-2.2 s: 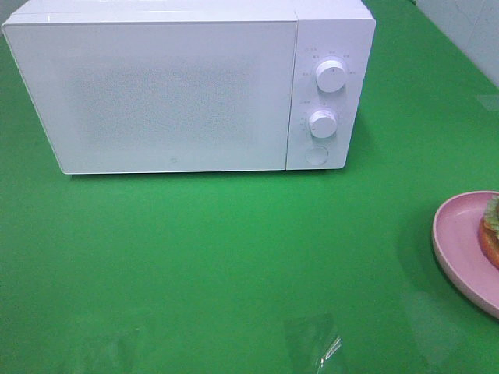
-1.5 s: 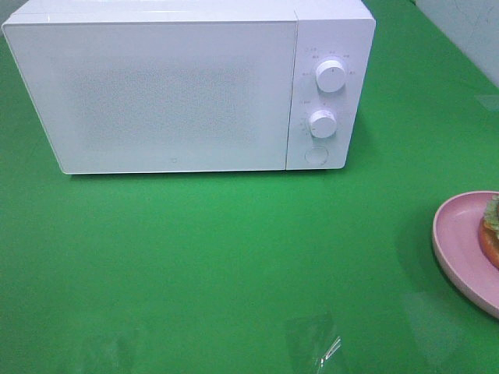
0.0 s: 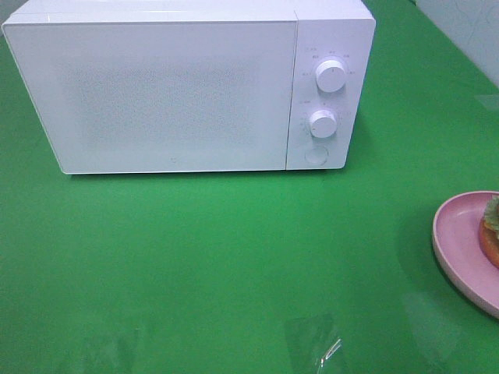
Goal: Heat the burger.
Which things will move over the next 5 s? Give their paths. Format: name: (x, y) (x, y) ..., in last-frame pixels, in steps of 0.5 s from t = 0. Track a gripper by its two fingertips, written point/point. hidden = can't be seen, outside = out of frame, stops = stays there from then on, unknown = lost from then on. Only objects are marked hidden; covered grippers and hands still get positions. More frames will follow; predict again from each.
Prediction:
black robot gripper: outside outside (441, 121)/(446, 121) (403, 136)/(408, 136) (365, 151)/(371, 151) (342, 156)/(348, 156) (332, 152)/(338, 152) (331, 153)/(334, 156) (332, 159)/(333, 164) (335, 164)/(336, 169) (330, 160)/(331, 164)

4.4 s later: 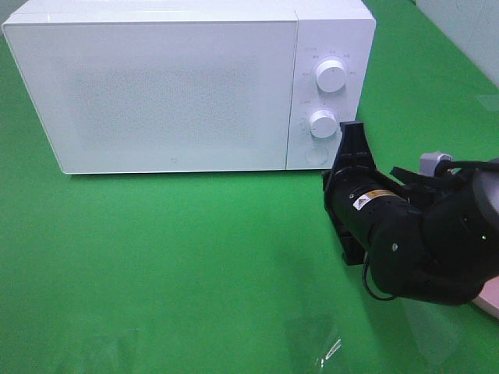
white microwave door: (160, 97) (160, 97) (160, 97) (160, 97) (160, 97) (160, 97) (158, 107) (129, 144) (104, 168) (98, 171) (98, 171)
black robot gripper: (336, 165)/(337, 170) (331, 161)/(332, 165) (326, 156)/(326, 161) (322, 154)/(322, 159) (318, 153)/(318, 158) (317, 153)/(317, 157) (316, 152)/(316, 157) (316, 152)/(316, 157) (316, 152)/(316, 157) (317, 155)/(318, 160) (317, 173)/(319, 177)

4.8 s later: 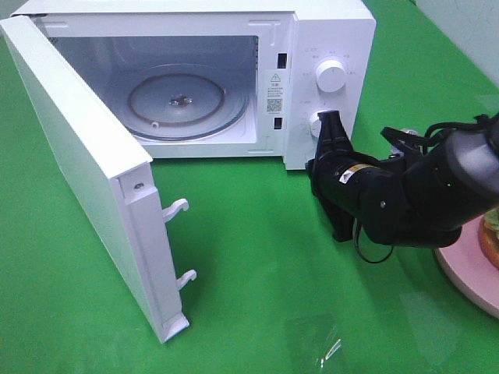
black robot gripper: (317, 161)/(318, 165) (317, 191)/(320, 194) (316, 221)/(322, 222) (316, 251)/(324, 251) (359, 239)/(390, 235) (406, 232)/(446, 223) (436, 228)/(481, 216) (440, 239)/(488, 224) (431, 254)/(487, 237) (417, 277)/(477, 260) (426, 279)/(468, 265)

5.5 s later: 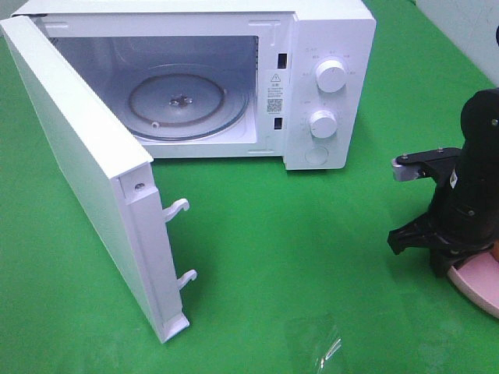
pink plate: (497, 256) (497, 250) (497, 247) (497, 242) (497, 235) hidden (497, 238) (497, 246) (490, 252) (467, 247) (445, 235)
burger: (497, 230) hidden hidden hidden hidden hidden hidden (497, 217) (492, 218) (470, 211) (446, 199)
black robot gripper: (441, 274)/(458, 263) (455, 274)/(468, 259) (463, 275)/(475, 257) (468, 273)/(479, 254) (479, 266)/(488, 246) (496, 265)/(497, 246) (497, 275)/(497, 256) (496, 289)/(497, 268) (489, 296)/(493, 275) (477, 288)/(482, 267) (465, 271)/(470, 249)

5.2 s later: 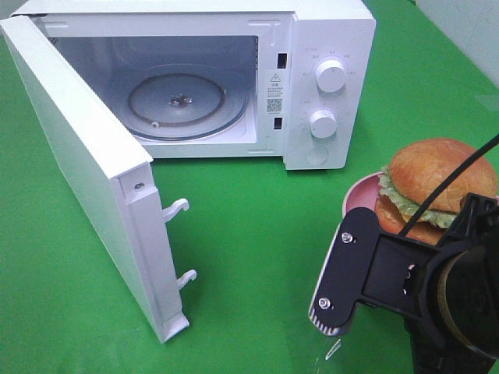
pink plate: (438, 230) (438, 205) (428, 191) (398, 186) (356, 183) (325, 183) (294, 184) (266, 183) (253, 176) (240, 169) (233, 162)
burger: (437, 195) (437, 170) (425, 157) (389, 151) (340, 145) (308, 145) (276, 146) (248, 144) (234, 138) (220, 131) (212, 126)
black robot gripper: (460, 263)/(465, 242) (460, 238)/(465, 217) (450, 224)/(454, 203) (425, 217)/(429, 195) (389, 212)/(393, 190) (367, 208)/(370, 187) (345, 204)/(346, 183) (326, 199)/(326, 179) (320, 190)/(319, 171) (313, 181)/(312, 162) (303, 174)/(302, 156)

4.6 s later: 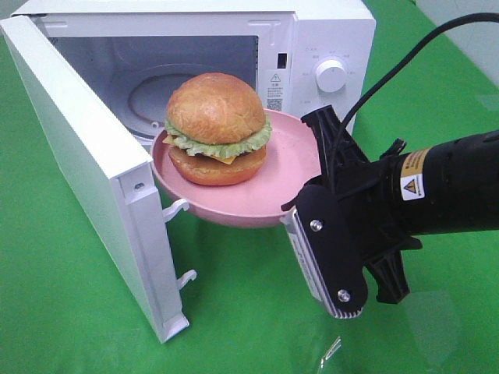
pink plate: (238, 168) (232, 161) (226, 155) (217, 148) (198, 141) (185, 134) (177, 126) (171, 125) (170, 119) (174, 108) (180, 107)
burger: (217, 129) (211, 125) (205, 120) (196, 115) (175, 112) (159, 107) (150, 100) (144, 101) (147, 95) (154, 84) (161, 83)
black robot gripper: (312, 179)/(310, 161) (301, 173)/(300, 154) (291, 166)/(289, 148) (277, 159)/(275, 142) (251, 152)/(249, 135) (231, 144)/(229, 128) (218, 135)/(216, 120) (206, 132)/(203, 118) (200, 126)/(197, 112) (201, 117)/(199, 105) (206, 116)/(203, 103)

